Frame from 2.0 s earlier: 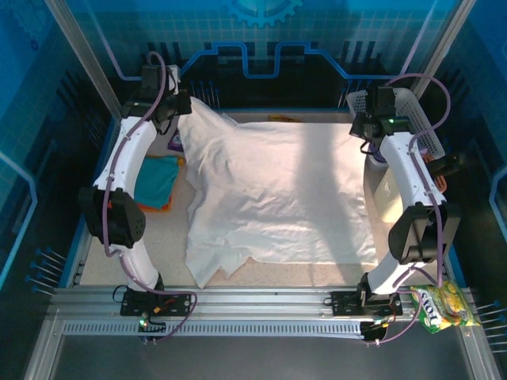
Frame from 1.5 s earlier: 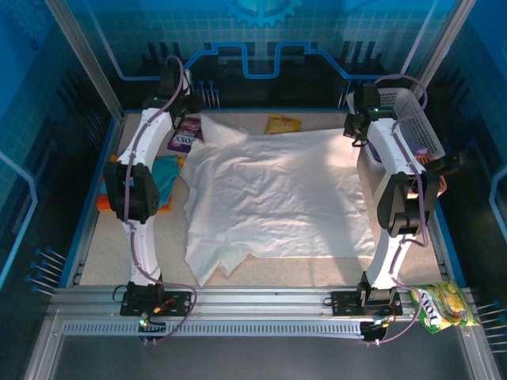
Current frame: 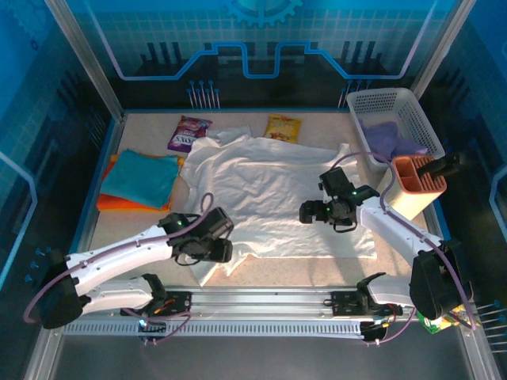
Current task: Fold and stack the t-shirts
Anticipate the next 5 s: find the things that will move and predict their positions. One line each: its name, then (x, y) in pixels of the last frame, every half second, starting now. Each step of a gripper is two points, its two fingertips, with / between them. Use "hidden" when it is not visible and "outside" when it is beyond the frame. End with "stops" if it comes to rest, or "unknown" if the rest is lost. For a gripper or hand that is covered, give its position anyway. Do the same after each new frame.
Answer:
robot's left gripper: (209, 252)/(226, 254) (222, 266)/(237, 270) (223, 272)/(232, 273) (232, 275)/(233, 275) (226, 268)/(245, 273) (211, 286)/(224, 283) (218, 293)/(233, 291) (221, 293)/(229, 292) (214, 286)/(215, 286) (204, 274)/(204, 274) (198, 252)/(198, 252)
robot's right gripper: (306, 217)/(333, 218) (305, 217)/(332, 218) (305, 218)/(332, 219) (306, 218)/(332, 219) (306, 218)/(332, 220) (306, 218)/(332, 219) (310, 219)/(338, 221) (346, 230)/(369, 244) (353, 246)/(369, 260) (356, 249)/(364, 257) (353, 243)/(353, 243)

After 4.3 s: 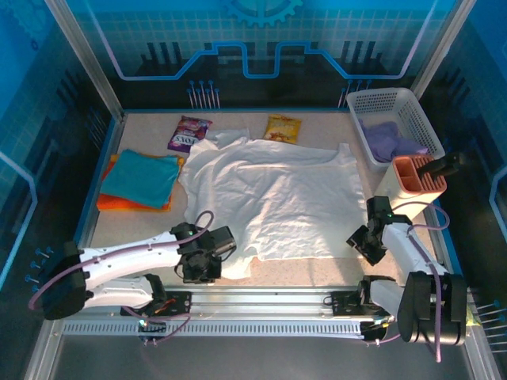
white t-shirt with robot print: (271, 202) (270, 203) (266, 184) (260, 158) (257, 163) (249, 194) (268, 226) (269, 219) (269, 215) (269, 220) (270, 225)
robot's left gripper: (208, 280)/(208, 280) (201, 269)/(202, 269) (187, 213)/(187, 213) (174, 130)/(174, 130) (142, 111)/(142, 111) (109, 89)/(109, 89) (189, 119)/(190, 119) (192, 133)/(193, 133) (193, 126)/(193, 126) (195, 155)/(195, 155) (199, 181)/(199, 181)
robot's right gripper: (353, 246)/(365, 257) (358, 250)/(358, 250) (346, 213)/(346, 213) (358, 143)/(358, 143) (396, 119)/(396, 119) (422, 122)/(422, 122) (353, 145)/(353, 145) (340, 156)/(340, 156) (351, 149)/(351, 149) (347, 162)/(347, 162) (347, 183)/(347, 183)

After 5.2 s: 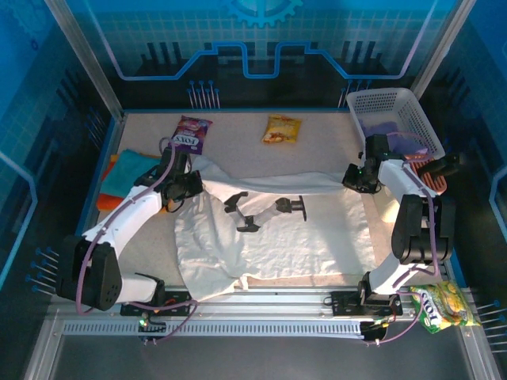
robot's left gripper: (197, 187)/(198, 187) (196, 195)/(197, 195) (197, 196)/(198, 196) (199, 208)/(199, 208) (201, 209)/(202, 209) (195, 225)/(207, 217) (181, 181)/(191, 175) (188, 174)/(196, 169) (191, 172)/(195, 170) (191, 169)/(191, 169) (177, 172)/(177, 172)
robot's right gripper: (348, 186)/(348, 186) (342, 193)/(354, 198) (345, 197)/(358, 204) (346, 197)/(359, 203) (346, 194)/(359, 201) (346, 194)/(359, 201) (333, 179)/(352, 184) (332, 174)/(351, 178) (332, 173)/(350, 177) (332, 177)/(345, 180) (342, 179)/(353, 182)

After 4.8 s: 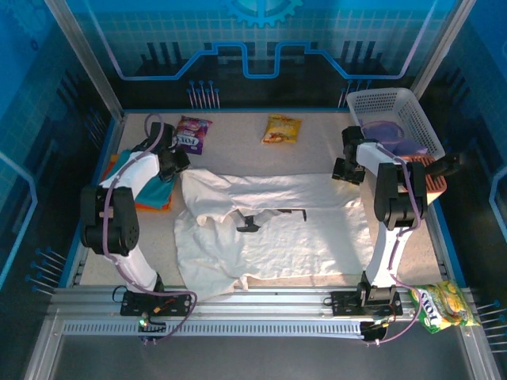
robot's left gripper: (182, 167)/(183, 167) (171, 180)/(174, 179) (168, 190)/(177, 185) (209, 202)/(223, 202) (229, 222)/(238, 225) (221, 208)/(232, 211) (217, 207)/(229, 210) (221, 207)/(222, 208) (223, 207)/(224, 207) (235, 208)/(235, 208) (204, 214)/(216, 213)
robot's right gripper: (338, 179)/(350, 182) (342, 179)/(353, 182) (340, 178)/(353, 182) (328, 170)/(348, 176) (324, 175)/(344, 182) (324, 176)/(344, 183) stops

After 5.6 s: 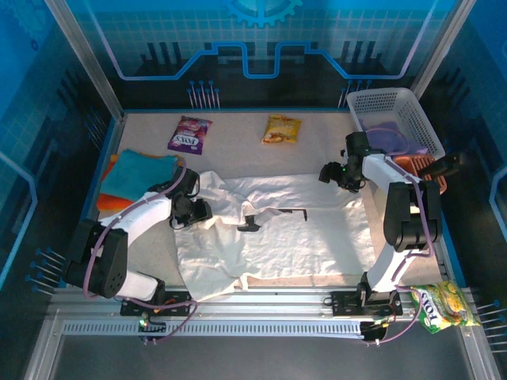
robot's left gripper: (198, 220)/(208, 217) (195, 221)/(207, 217) (200, 220)/(204, 219) (196, 221)/(203, 218) (194, 226)/(204, 222) (199, 218)/(200, 218) (195, 220)/(196, 219) (185, 236)/(199, 228) (179, 183)/(189, 177) (193, 169)/(202, 166) (192, 176)/(200, 174)

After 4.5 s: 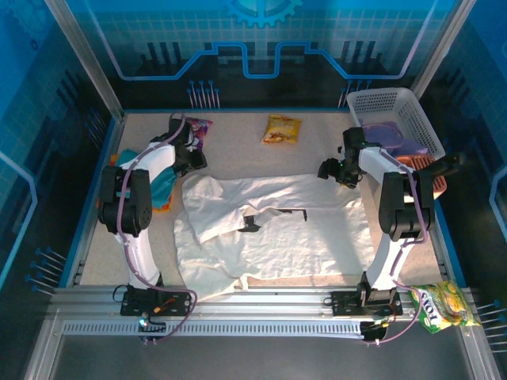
white t-shirt with robot print: (269, 230) (269, 230) (269, 230) (270, 230) (271, 230) (271, 227) (270, 226) (271, 224) (271, 222) (271, 219) (270, 216)
robot's left gripper: (192, 169)/(202, 166) (192, 176)/(201, 174) (196, 177)/(196, 177) (185, 175)/(185, 175) (175, 178)/(175, 178) (175, 165)/(175, 165) (170, 166)/(183, 159) (198, 190)/(212, 186) (200, 204)/(214, 201) (204, 181)/(217, 178) (206, 172)/(217, 169)
robot's right gripper: (322, 178)/(340, 184) (322, 179)/(340, 185) (324, 177)/(341, 183) (333, 181)/(347, 186) (339, 182)/(353, 187) (340, 182)/(354, 188) (336, 179)/(356, 186) (332, 184)/(354, 190) (328, 183)/(348, 189) (326, 176)/(346, 182) (324, 169)/(344, 176)

